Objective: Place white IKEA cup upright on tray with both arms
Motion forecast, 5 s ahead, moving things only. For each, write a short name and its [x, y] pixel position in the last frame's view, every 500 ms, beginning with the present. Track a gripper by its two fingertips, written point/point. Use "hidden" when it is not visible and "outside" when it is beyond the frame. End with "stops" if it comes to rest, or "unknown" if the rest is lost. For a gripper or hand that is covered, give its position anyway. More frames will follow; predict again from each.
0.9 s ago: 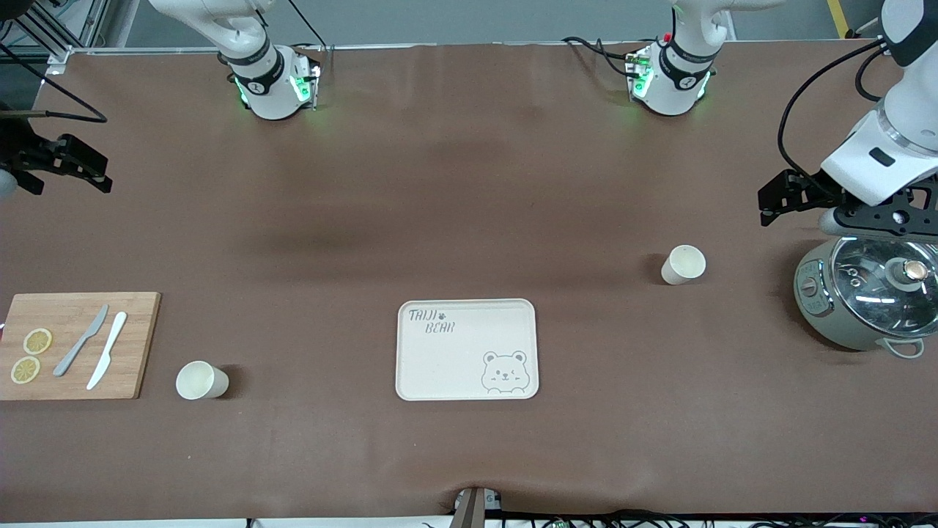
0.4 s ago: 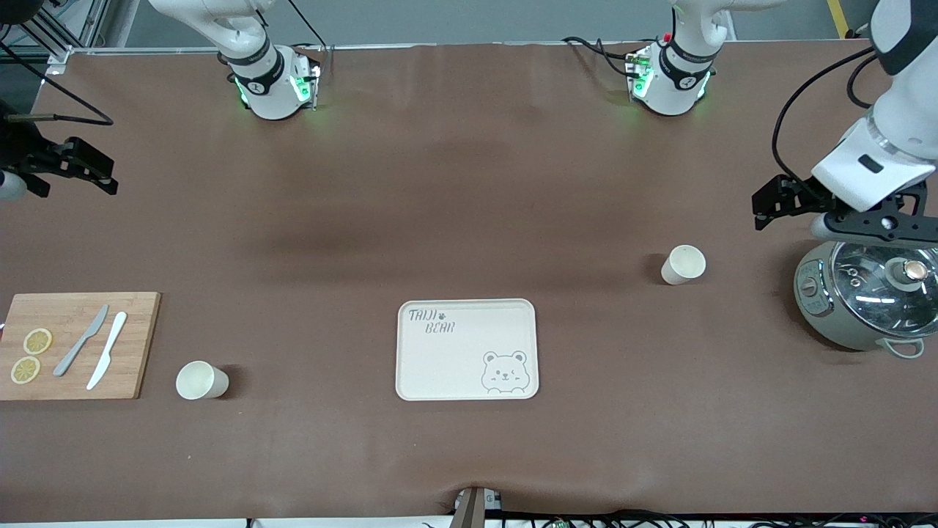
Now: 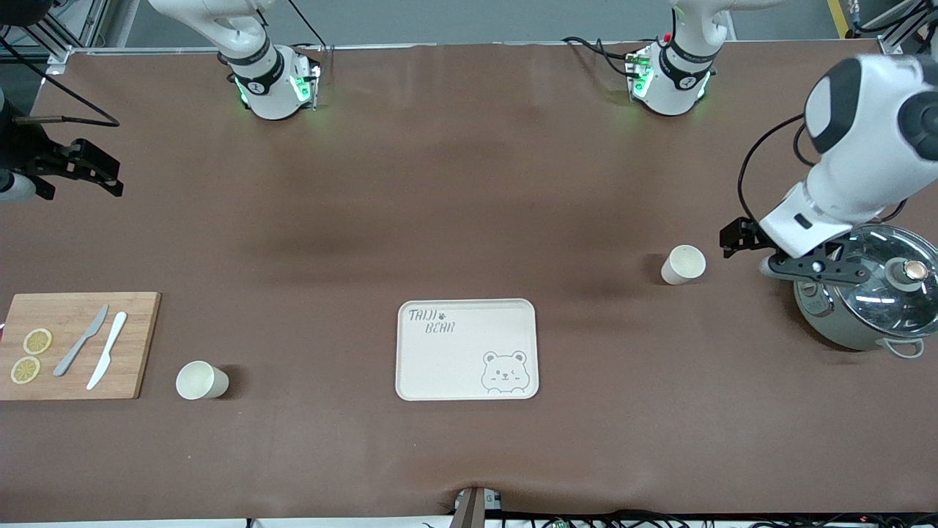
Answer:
white cup: [683, 264] [683, 264] [682, 264] [682, 264] [682, 265] [684, 269] [639, 290] [573, 319] [528, 325] [503, 337] [500, 344]
white cup: [202, 380] [202, 380] [202, 380] [202, 380] [202, 380] [202, 380] [202, 380] [202, 380] [202, 380] [204, 379] [221, 378]
robot's left gripper: [728, 255]/[781, 262] [716, 267]/[760, 276] [696, 271]/[737, 280] [688, 267]/[727, 276] [693, 270]/[714, 274] [702, 274]/[703, 274] [660, 290]/[662, 290] [585, 320]/[587, 319] [540, 323]/[541, 322] [514, 336]/[516, 336] [512, 340]/[517, 338]
robot's right gripper: [56, 195]/[119, 192] [52, 250]/[111, 250] [76, 306]/[129, 308] [108, 341]/[155, 344] [126, 354]/[169, 360] [137, 372]/[179, 378] [153, 371]/[193, 377] [162, 370]/[202, 375] [175, 373]/[199, 376] [188, 377]/[190, 377] [203, 375]/[204, 375]

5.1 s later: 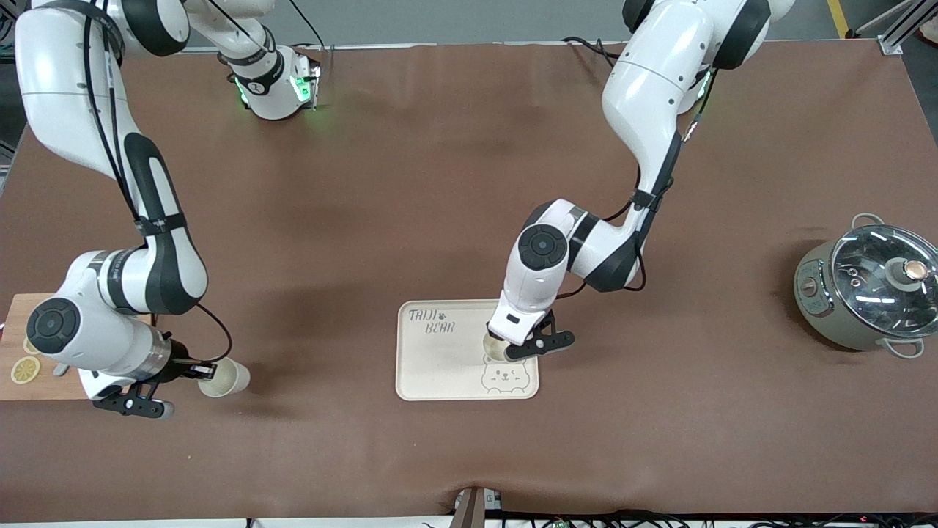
white cup: [224, 378] [314, 367] [372, 361] [396, 355] [419, 350] [427, 346] stops
robot's left gripper: [510, 340]/[519, 338] [533, 350]/[571, 339] [668, 362]/[719, 358] [729, 348]/[778, 347] [767, 280]/[820, 280] [809, 214]/[869, 219] [825, 239]/[892, 241] [818, 241]/[883, 247] [800, 243]/[863, 249] [803, 244]/[866, 249] [793, 232]/[854, 237]
robot's right gripper: [208, 374]/[210, 374] [297, 359]/[299, 360] [360, 352]/[361, 353] [399, 350]/[400, 350] [411, 342]/[413, 343] [416, 339]/[417, 340] [410, 336]/[423, 344] [373, 307]/[411, 328] [230, 187]/[284, 202] [108, 129]/[167, 134] [50, 169]/[107, 170]

